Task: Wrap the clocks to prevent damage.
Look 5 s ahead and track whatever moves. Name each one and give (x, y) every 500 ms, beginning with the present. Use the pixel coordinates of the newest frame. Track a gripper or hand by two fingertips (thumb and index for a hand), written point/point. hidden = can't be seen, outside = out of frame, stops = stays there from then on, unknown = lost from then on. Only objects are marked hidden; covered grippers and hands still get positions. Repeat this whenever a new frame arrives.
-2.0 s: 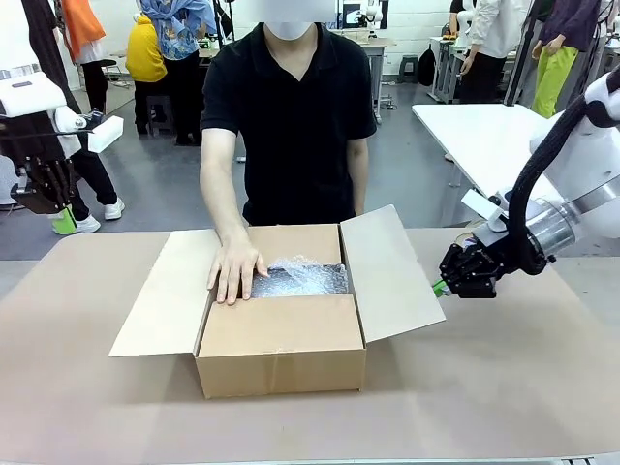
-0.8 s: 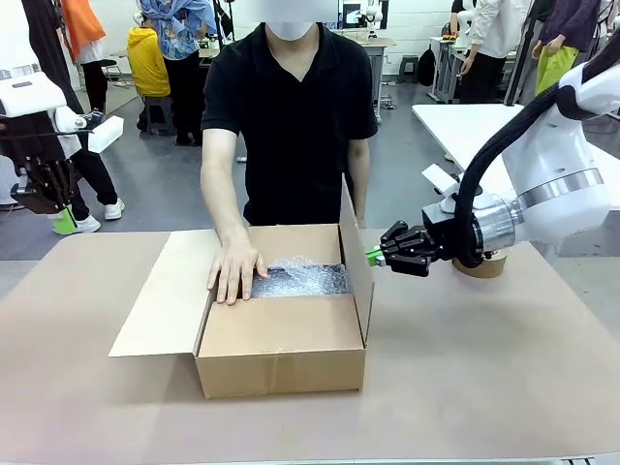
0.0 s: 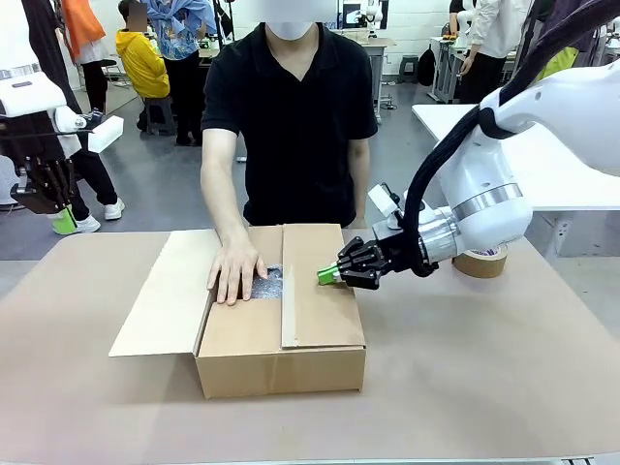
hand on the left: (265, 278)/(246, 299) (264, 263)/(246, 286) outside outside outside outside outside outside outside outside outside
robot's left gripper: (69, 231)/(69, 230) (69, 231)/(69, 230) (69, 231)/(69, 230) (69, 231)/(69, 230) (79, 227)/(79, 227) (73, 240)/(74, 240) (78, 255)/(78, 255) (116, 273)/(116, 273) (148, 279)/(149, 279) (165, 271)/(165, 271) (191, 263)/(191, 263)

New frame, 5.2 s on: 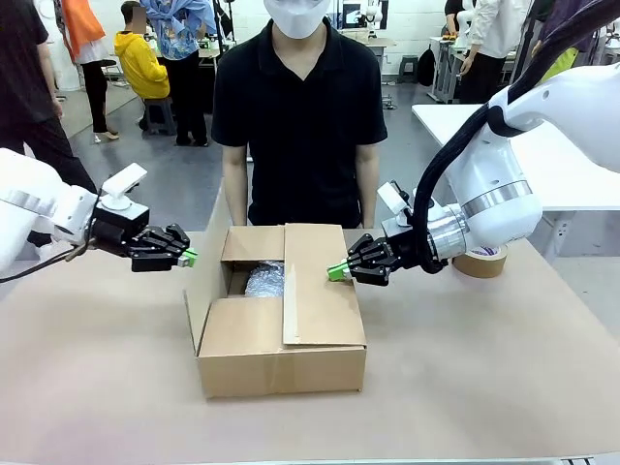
brown packing tape roll: (480, 258) (480, 258) (480, 258) (476, 257) (438, 238) (336, 201) (294, 218) (287, 245) (284, 254) stops
hand on the left: outside outside outside outside (289, 209)/(282, 219) (313, 172)/(310, 181) (292, 190)/(287, 200) (276, 232)/(275, 247) (278, 312)/(276, 329) (284, 339)/(285, 356) (292, 342)/(291, 361)
hand on the right: outside outside outside (451, 219)/(469, 227) (424, 218)/(442, 229) (329, 172)/(342, 190) (291, 186)/(304, 204) (282, 216)/(299, 232) (280, 237)/(299, 252) (282, 234)/(300, 250) (284, 238)/(301, 256)
robot's left gripper: (204, 265)/(204, 265) (227, 271)/(227, 270) (233, 277)/(233, 277) stops

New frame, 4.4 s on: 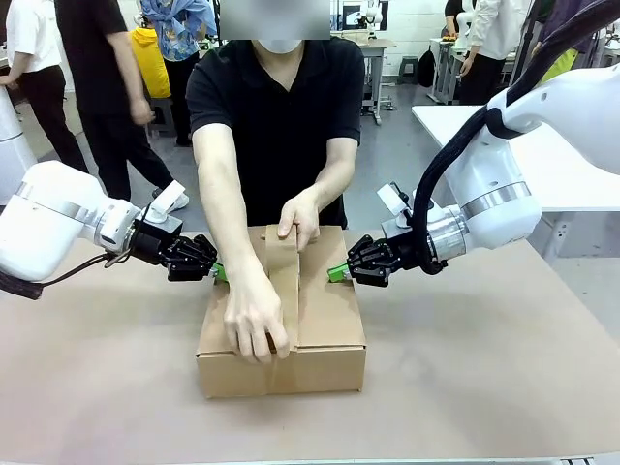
brown packing tape roll: (283, 256) (283, 256) (284, 246) (286, 222) (283, 210) (283, 200) (285, 211) (287, 226) (291, 221) stops
hand on the left: (283, 338)/(284, 356) (290, 342)/(290, 360) (299, 341)/(294, 364) (311, 334)/(294, 367) (311, 334)/(294, 367) (311, 333)/(294, 367) (313, 328)/(295, 365) (308, 279)/(298, 310) (297, 225)/(301, 243) stops
hand on the right: (282, 233)/(299, 249) (284, 237)/(301, 254) (283, 227)/(299, 245) (277, 196)/(294, 212) (276, 184)/(291, 201) (279, 179)/(293, 196) (284, 201)/(298, 211) (287, 220)/(300, 227) (291, 211)/(303, 224) (288, 210)/(302, 223) (291, 214)/(304, 224)

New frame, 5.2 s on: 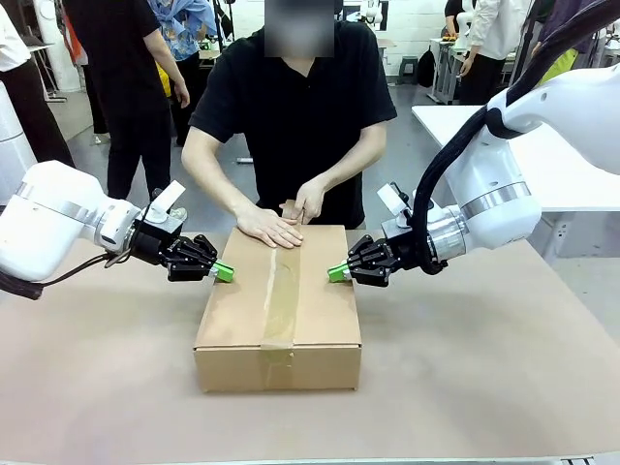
brown packing tape roll: (294, 221) (294, 219) (294, 221) (297, 222) (325, 215) hidden (490, 238) stops
hand on the left: (296, 222)/(302, 238) (297, 223)/(304, 237) (308, 221)/(307, 233) (309, 219)/(320, 226) (305, 216)/(323, 225) (297, 219)/(313, 231) (287, 216)/(286, 224) outside outside outside (222, 210)/(212, 241)
hand on the right: (294, 217)/(305, 224) (294, 214)/(304, 223) (296, 212)/(309, 224) (299, 212)/(309, 224) (325, 207)/(330, 218) (394, 204)/(406, 209) (453, 216)/(471, 219) (407, 229)/(416, 239) (364, 228)/(369, 249) (362, 221)/(369, 252) (360, 213)/(368, 255)
robot's left gripper: (232, 277)/(232, 276) (232, 277)/(232, 276) (232, 277)/(232, 276) (232, 277)/(232, 276) (232, 277)/(232, 276) (232, 277)/(232, 276) (232, 277)/(232, 276) (232, 277)/(232, 276) (219, 257)/(219, 257) (148, 201)/(148, 201) (136, 198)/(136, 198)
robot's right gripper: (329, 276)/(329, 277) (329, 276)/(329, 277) (329, 276)/(329, 277) (329, 276)/(329, 277) (329, 276)/(329, 277) (329, 276)/(329, 277) (329, 276)/(329, 277) (329, 276)/(329, 277) (343, 256)/(343, 256) (421, 197)/(421, 197) (432, 197)/(432, 197)

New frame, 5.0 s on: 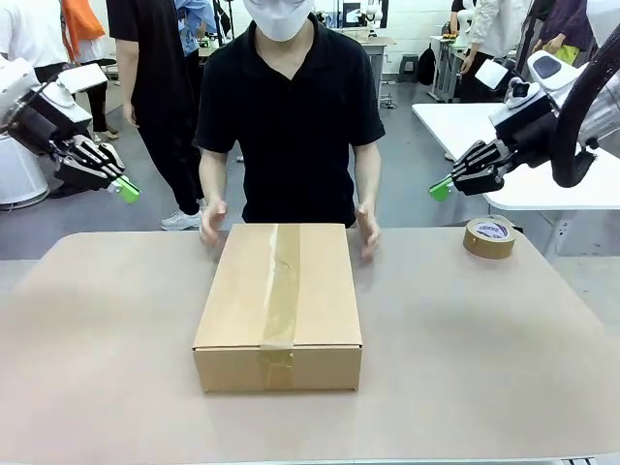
brown cardboard box: (280, 309) (280, 306) (282, 253) (367, 199) (435, 165) (479, 153) (518, 155) (550, 157) stops
hand on the left: (222, 210)/(212, 241) (241, 219)/(224, 244) (246, 183)/(229, 206) (302, 152)/(300, 182) (373, 139)/(387, 163) (432, 142)/(456, 159) (474, 152)/(496, 165) (509, 161)/(527, 170) (509, 164)/(529, 173) (510, 166)/(531, 177) (511, 169)/(533, 179)
hand on the right: (360, 213)/(368, 255) (334, 218)/(352, 250) (331, 184)/(348, 206) (368, 148)/(379, 163) (403, 125)/(415, 136) (424, 120)/(439, 129) (461, 122)/(476, 133) (491, 125)/(506, 136) (490, 127)/(505, 138) stops
robot's left gripper: (136, 198)/(136, 198) (138, 201)/(138, 200) (117, 201)/(139, 186) (118, 197)/(135, 185) (109, 197)/(134, 181) (109, 195)/(134, 179) (86, 161)/(110, 150) stops
robot's right gripper: (432, 197)/(432, 197) (431, 196)/(431, 196) (441, 180)/(443, 202) (444, 189)/(445, 208) (450, 182)/(453, 208) (451, 180)/(454, 205) (481, 154)/(489, 175) (486, 155)/(494, 176) stops

